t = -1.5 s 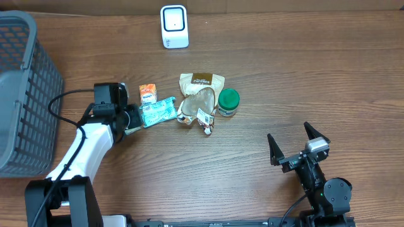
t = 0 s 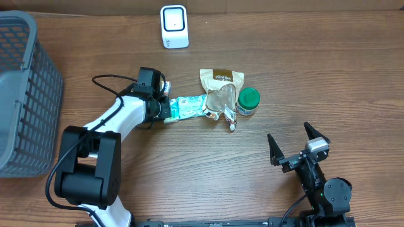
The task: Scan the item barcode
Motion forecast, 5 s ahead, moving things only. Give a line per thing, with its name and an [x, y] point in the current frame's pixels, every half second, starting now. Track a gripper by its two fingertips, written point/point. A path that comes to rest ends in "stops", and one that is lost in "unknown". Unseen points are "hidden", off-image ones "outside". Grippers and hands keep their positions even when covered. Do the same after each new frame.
jar with green lid: [248, 102] [248, 102] [248, 102] [248, 102] [248, 102] [248, 102] [248, 102] [258, 104] [268, 105] stops
robot's left gripper: [158, 111]/[158, 111] [126, 86]/[158, 81] [110, 64]/[147, 59] [110, 63]/[147, 59] [82, 64]/[119, 58] stops
robot's right gripper: [271, 135]/[303, 123] [271, 135]/[304, 122] [271, 126]/[304, 112] [263, 82]/[294, 76] [251, 81]/[273, 79] [238, 98]/[261, 92] [241, 102]/[260, 98] [254, 103]/[271, 105] [265, 98]/[278, 108] [257, 89]/[285, 99] [256, 102]/[279, 96]

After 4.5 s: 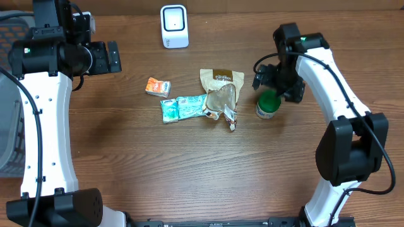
robot's right gripper: [257, 89]/[285, 99] [256, 102]/[279, 96] [262, 107]/[278, 105] [261, 100]/[275, 110] [259, 93]/[278, 110] [256, 91]/[282, 89] [262, 104]/[277, 100] [260, 102]/[276, 109] [256, 92]/[268, 111] [248, 91]/[274, 102] [257, 100]/[274, 96]

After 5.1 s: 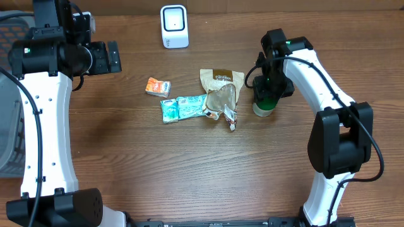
jar with green lid: [264, 103] [252, 106] [247, 108] [247, 108] [248, 108] [250, 109] [251, 110] [251, 110] [251, 109] [256, 105] [258, 103]
robot's right gripper: [258, 101]/[274, 98] [249, 98]/[263, 109] [249, 92]/[275, 105] [237, 100]/[263, 92] [242, 107]/[261, 100] [246, 107]/[264, 110] [243, 101]/[269, 103] [241, 109]/[263, 99] [246, 113]/[261, 106] [251, 101]/[268, 107] [249, 99]/[272, 102]

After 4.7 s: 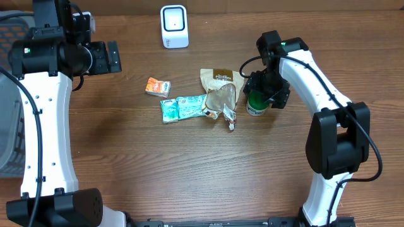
jar with green lid: [258, 103] [258, 103] [258, 103] [257, 98] [248, 81] [238, 62] [221, 37] [205, 20] [195, 12] [185, 4] hidden
robot's right gripper: [249, 97]/[272, 106] [252, 99]/[270, 101] [252, 100]/[269, 101] [251, 103]/[267, 105] [250, 74]/[263, 79] [243, 56]/[248, 58] [225, 51]/[234, 50] [194, 17]/[203, 10] [202, 9]/[206, 6] [185, 3]/outside [186, 3]/outside

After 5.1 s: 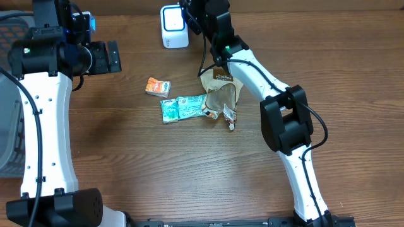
small teal tissue pack: [170, 111] [170, 111] [170, 111] [170, 111] [170, 111] [170, 111] [170, 111] [170, 111] [170, 111] [170, 111] [158, 109]
jar with green lid: hidden hidden [178, 4] [175, 6] [200, 18] [269, 52] [290, 84] [285, 99] stops
robot's right gripper: [185, 6]/outside [178, 15]/outside [177, 20]/[180, 4] [171, 21]/[173, 5] [181, 8]/outside [285, 30]/[306, 31] [282, 86]/[299, 89] [276, 90]/[306, 95] [241, 64]/[266, 69] [222, 107]/[222, 107] [208, 116]/[216, 117]

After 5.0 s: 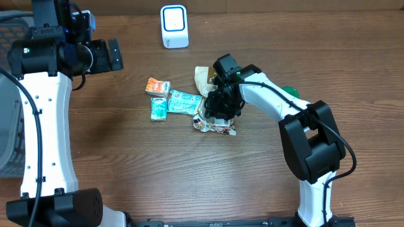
beige and brown snack pouch: [215, 100] [217, 98] [218, 96] [219, 76] [217, 67] [220, 64] [220, 63] [225, 85] [230, 100] stops
robot's left gripper: [86, 63]/[122, 56] [142, 62]/[151, 61] [143, 62]/[152, 61] [171, 56]/[182, 57] [171, 54]/[184, 55] [170, 55]/[184, 57] [168, 57]/[182, 59] [171, 63]/[181, 64] [200, 88]/[201, 88] [218, 103]/[218, 103] [219, 108]/[219, 108]
robot's right gripper: [208, 116]/[216, 117] [221, 91]/[233, 92] [190, 120]/[199, 120] [239, 90]/[249, 92] [222, 68]/[238, 75] [220, 68]/[235, 79] [233, 63]/[233, 63] [233, 91]/[233, 91] [236, 96]/[236, 96] [236, 97]/[237, 97] [233, 98]/[240, 98]

